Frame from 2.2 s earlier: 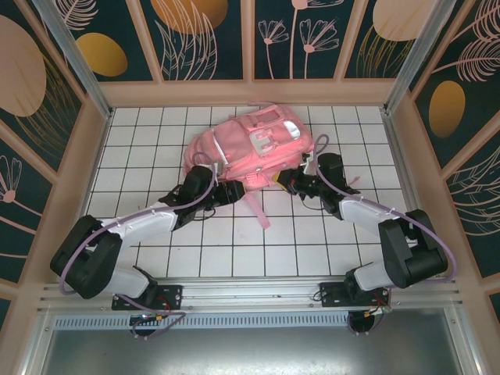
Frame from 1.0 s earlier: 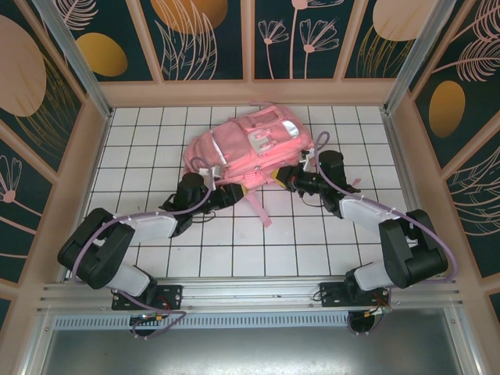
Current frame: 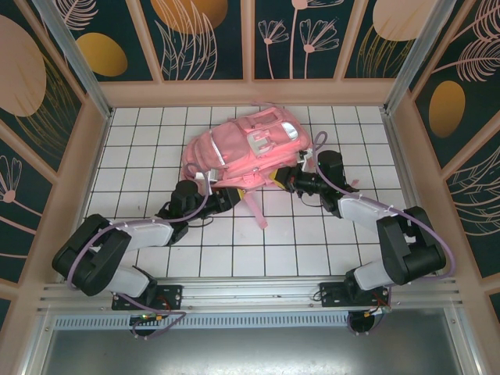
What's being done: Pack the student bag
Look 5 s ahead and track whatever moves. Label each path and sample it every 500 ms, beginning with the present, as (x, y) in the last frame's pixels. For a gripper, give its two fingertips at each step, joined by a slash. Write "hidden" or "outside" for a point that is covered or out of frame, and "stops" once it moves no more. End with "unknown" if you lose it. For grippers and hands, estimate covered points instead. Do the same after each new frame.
robot's left gripper: (238, 195)/(243, 193) (242, 194)/(243, 194) (241, 196)/(246, 194) (241, 201)/(245, 199) (240, 201)/(246, 198) (240, 199)/(245, 196) (242, 196)/(244, 194) (235, 196)/(236, 195) stops
robot's right gripper: (270, 176)/(270, 176) (270, 176)/(270, 176) (269, 177)/(270, 177) (269, 177)/(269, 177) (264, 175)/(264, 175) (264, 174)/(264, 174) (264, 172)/(264, 172) (264, 176)/(265, 177) (263, 181)/(263, 182) (263, 188)/(266, 190) (261, 193)/(261, 193)

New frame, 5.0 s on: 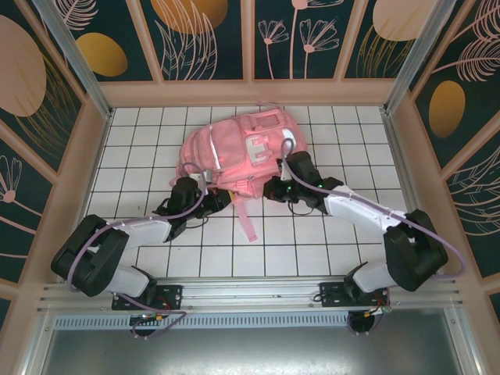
robot's left gripper: (232, 196)/(232, 196) (231, 195)/(232, 195) (229, 198)/(239, 194) (228, 210)/(239, 206) (231, 208)/(242, 203) (232, 206)/(237, 204) (235, 204)/(236, 203) (242, 204)/(243, 203) (239, 205)/(239, 204) (235, 204)/(237, 203) (226, 221)/(237, 214)
robot's right gripper: (263, 191)/(264, 191) (253, 198)/(267, 199) (266, 192)/(280, 193) (275, 190)/(287, 192) (277, 192)/(288, 195) (275, 193)/(283, 194) (270, 194)/(279, 196) (258, 196)/(272, 207) (260, 192)/(261, 193) stops

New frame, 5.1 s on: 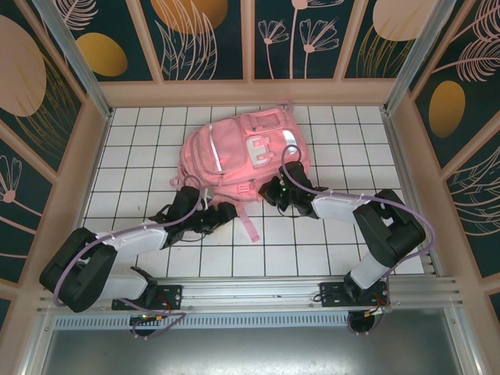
robot's left gripper: (225, 221)/(238, 213) (234, 209)/(241, 200) (235, 209)/(242, 201) (238, 208)/(243, 201) (239, 208)/(242, 202) (240, 205)/(240, 205) (236, 204)/(236, 203) (234, 204)/(234, 203) (231, 202)/(232, 202) (226, 206)/(226, 206) (228, 212)/(228, 212)
robot's right gripper: (260, 192)/(260, 193) (259, 192)/(259, 192) (258, 192)/(259, 193) (257, 192)/(258, 192) (256, 191)/(257, 192) (256, 192)/(257, 192) (258, 191)/(258, 191) (259, 191)/(259, 191) (260, 189)/(260, 190) (260, 188)/(265, 192) (250, 186)/(263, 198)

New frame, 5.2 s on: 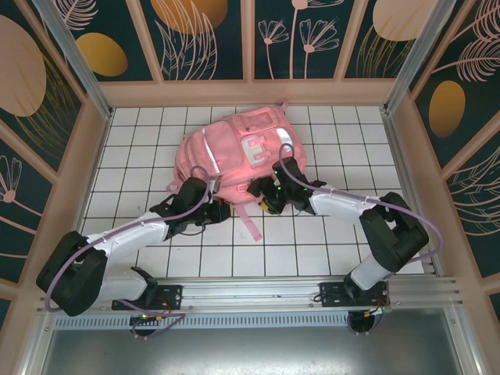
pink backpack: (240, 155) (241, 155) (242, 156) (248, 158) (256, 162) (253, 162) (250, 163) (248, 164) stops
robot's left gripper: (230, 212)/(230, 211) (234, 212)/(235, 212) (236, 208)/(236, 208) (226, 215)/(227, 215) (236, 200)/(247, 200) (238, 196)/(254, 197) (250, 194)/(266, 198) (253, 195)/(257, 197) (250, 193)/(253, 194) stops
robot's right gripper: (249, 192)/(259, 203) (258, 195)/(258, 195) (266, 193)/(267, 194) (289, 193)/(290, 194) (285, 191)/(286, 192) (276, 187)/(277, 188) (271, 186)/(272, 186) stops

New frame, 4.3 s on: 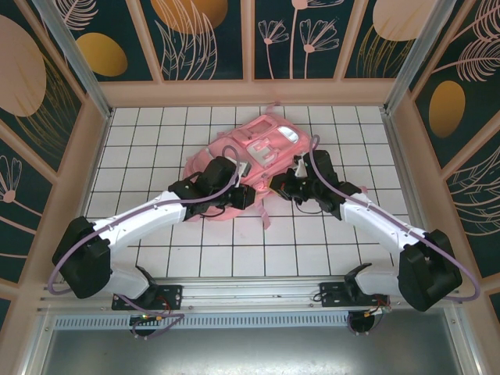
robot's left gripper: (250, 194)/(253, 195) (247, 194)/(254, 195) (245, 192)/(250, 192) (246, 196)/(246, 196) (227, 196)/(228, 196) (215, 197)/(215, 197) (222, 199)/(223, 199) (229, 200)/(229, 200) stops
robot's right gripper: (268, 185)/(269, 186) (268, 185)/(269, 186) (268, 186)/(269, 186) (269, 187)/(270, 187) (278, 187)/(279, 188) (293, 184)/(294, 185) (292, 167)/(304, 178) (292, 155)/(308, 167) (265, 179)/(276, 189) (251, 189)/(257, 197) (245, 191)/(251, 199)

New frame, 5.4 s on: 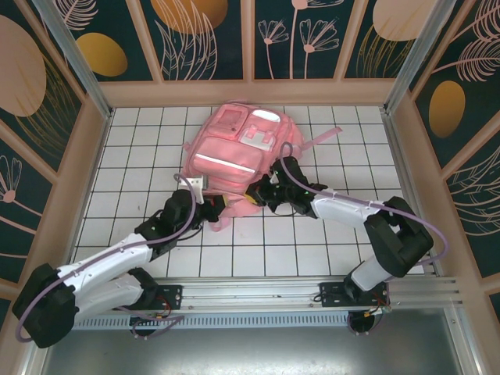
robot's left gripper: (223, 197)/(224, 197) (214, 195)/(214, 194) (210, 195)/(210, 195) (200, 206)/(201, 206) (196, 200)/(197, 200) (212, 198)/(212, 198) (222, 204)/(223, 204) (246, 208)/(247, 208) (245, 204)/(245, 204) stops
robot's right gripper: (246, 193)/(246, 194) (249, 189)/(249, 189) (259, 190)/(259, 190) (266, 194)/(266, 195) (273, 192)/(273, 192) (301, 176)/(309, 184) (307, 173)/(319, 182) (292, 150)/(305, 157) (272, 184)/(283, 193) (269, 186)/(277, 196) (260, 199)/(269, 210)

